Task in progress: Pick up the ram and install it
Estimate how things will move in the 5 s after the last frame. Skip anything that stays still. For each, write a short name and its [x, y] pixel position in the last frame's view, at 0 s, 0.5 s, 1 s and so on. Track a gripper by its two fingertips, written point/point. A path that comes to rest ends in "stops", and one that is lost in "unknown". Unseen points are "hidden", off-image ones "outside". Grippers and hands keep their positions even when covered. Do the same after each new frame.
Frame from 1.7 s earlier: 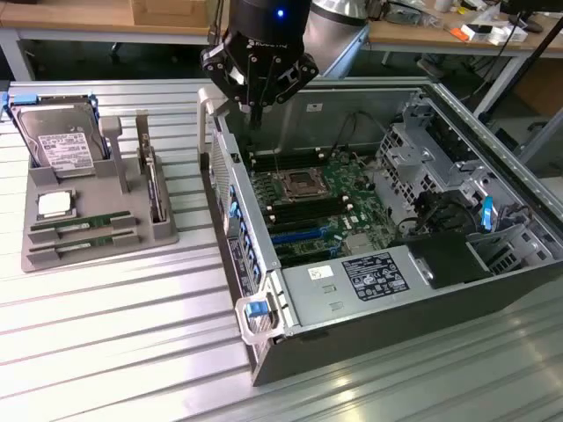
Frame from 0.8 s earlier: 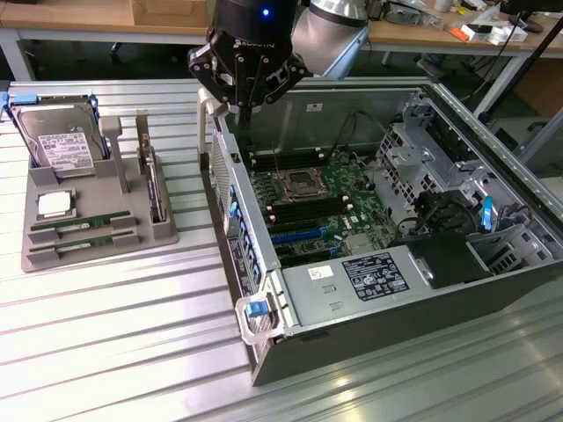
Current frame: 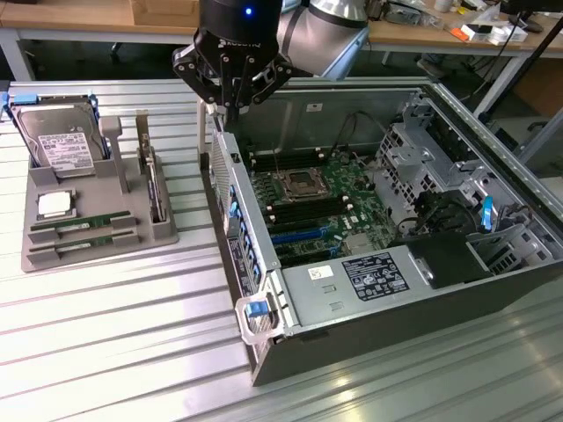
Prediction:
gripper: [235, 128]/[234, 128] [229, 129]/[229, 129] [222, 129]/[222, 129] [215, 130]/[215, 130] [210, 130]/[210, 130] [205, 130]/[204, 130] [199, 131]/[198, 131] [194, 131]/[193, 131] [190, 131]/[189, 131] [184, 132]/[184, 132] [178, 132]/[178, 132]

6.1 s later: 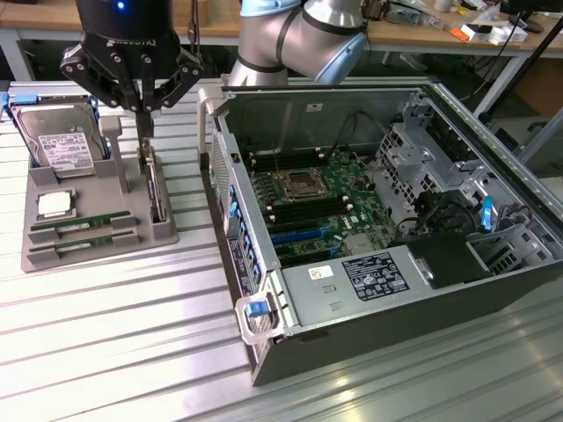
gripper: [154, 134]/[154, 134] [140, 135]/[139, 135] [128, 136]/[128, 136] [117, 136]/[116, 136] [109, 137]/[108, 137] [101, 138]/[100, 138] [91, 139]/[90, 139] stops

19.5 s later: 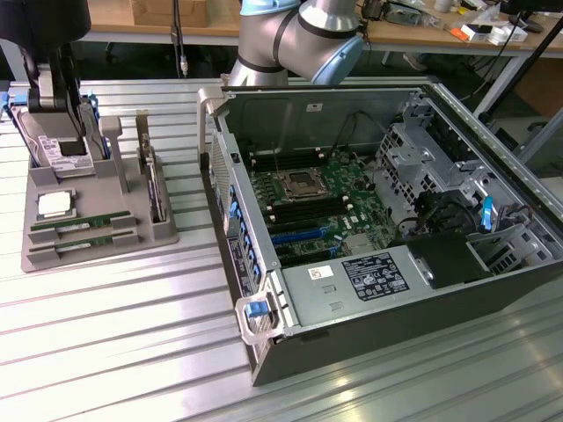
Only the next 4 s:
gripper: [76, 136]/[76, 153] [78, 141]/[78, 157] [80, 147]/[81, 164] [82, 153]/[82, 169] [83, 157]/[84, 173] [85, 160]/[85, 177] [86, 164]/[86, 180] [87, 167]/[88, 184] [88, 171]/[89, 187]

